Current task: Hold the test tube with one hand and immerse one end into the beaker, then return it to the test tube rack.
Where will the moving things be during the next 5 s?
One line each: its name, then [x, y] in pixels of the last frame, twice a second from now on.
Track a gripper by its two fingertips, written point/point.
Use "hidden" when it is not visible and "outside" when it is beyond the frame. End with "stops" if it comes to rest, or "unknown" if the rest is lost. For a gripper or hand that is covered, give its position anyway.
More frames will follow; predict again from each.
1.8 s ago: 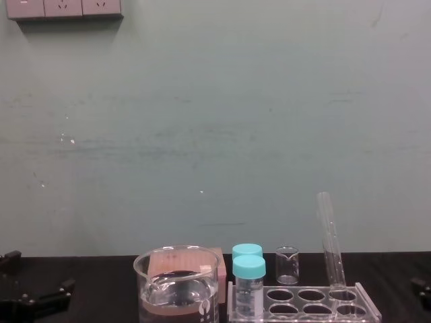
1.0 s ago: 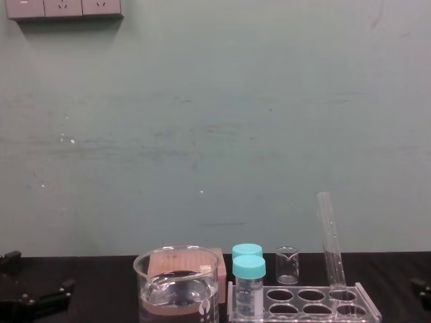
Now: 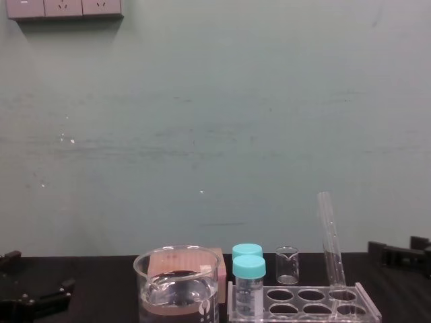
glass test tube: [335, 269] [335, 269] [335, 269] [335, 269] [335, 269] [336, 268] [337, 268] [337, 261] [339, 237] [345, 179] [351, 156]
right gripper: [373, 250]/[415, 244] [348, 249]/[388, 241] [323, 248]/[361, 239] [298, 248]/[334, 236] [301, 246]/[331, 237] [307, 244]/[326, 238] [312, 242]/[323, 239] [313, 233]/[323, 230] [315, 204]/[326, 201] [324, 150]/[335, 147] [330, 128]/[341, 126]

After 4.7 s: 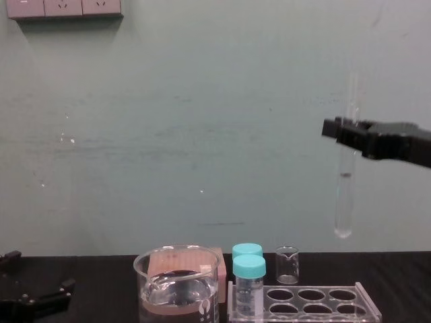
glass test tube: [348, 155] [353, 156] [357, 157] [361, 158] [362, 159] [363, 161] [322, 137] [258, 129] [194, 141] [185, 182] [185, 210]
right gripper: [327, 128]/[339, 125] [331, 129]/[343, 126] [335, 129]/[347, 127] [338, 131]/[350, 128] [339, 131]/[352, 129] [340, 134]/[352, 131] [300, 111]/[312, 108] [237, 102]/[248, 99] [171, 111]/[182, 107] [161, 154]/[172, 150] [162, 182]/[172, 178]

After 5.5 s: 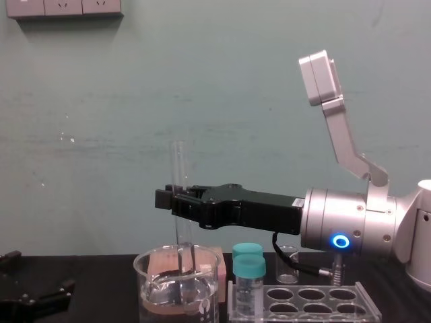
glass test tube: [183, 227] [183, 224] [185, 224] [184, 222] [185, 220] [183, 221] [183, 220] [184, 220] [184, 220] [183, 220] [184, 210]
right gripper: [160, 199]/[170, 194] [160, 196]/[170, 191] [161, 196]/[171, 192] [160, 195]/[170, 191] [161, 194]/[171, 189] [160, 194]/[170, 189] [160, 193]/[170, 188] [161, 193]/[171, 188] [161, 193]/[171, 188] [160, 193]/[170, 188] [160, 183]/[170, 178]

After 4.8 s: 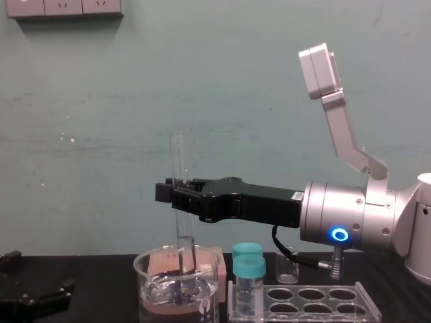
glass test tube: [184, 219] [184, 197] [184, 176] [224, 166] [289, 163] [344, 169] [350, 202] [350, 217] [347, 220] [347, 230] [346, 238]
right gripper: [160, 192]/[170, 187] [161, 170]/[171, 165] [161, 148]/[171, 143] [201, 138]/[211, 133] [266, 135]/[278, 131] [322, 142]/[334, 138] [328, 174]/[341, 171] [329, 188]/[340, 185] [326, 191]/[338, 187] [326, 200]/[338, 196] [325, 207]/[337, 203]

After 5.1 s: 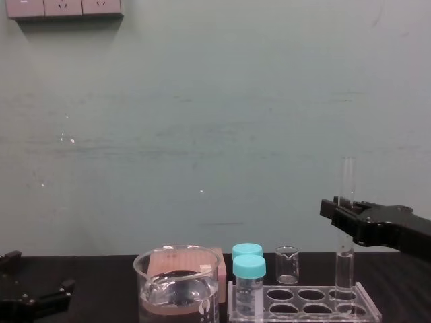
glass test tube: [345, 239] [346, 248] [345, 254] [342, 256] [341, 261] [341, 264] [336, 267] [332, 269] stops
right gripper: [325, 209]/[337, 205] [326, 218]/[338, 214] [325, 224]/[337, 220] [322, 226]/[334, 222] [320, 231]/[332, 227] [320, 235]/[331, 231] [314, 236]/[335, 229] [307, 238]/[342, 227] [335, 223]/[371, 212] [411, 235]/[430, 226] [413, 252]/[430, 244]

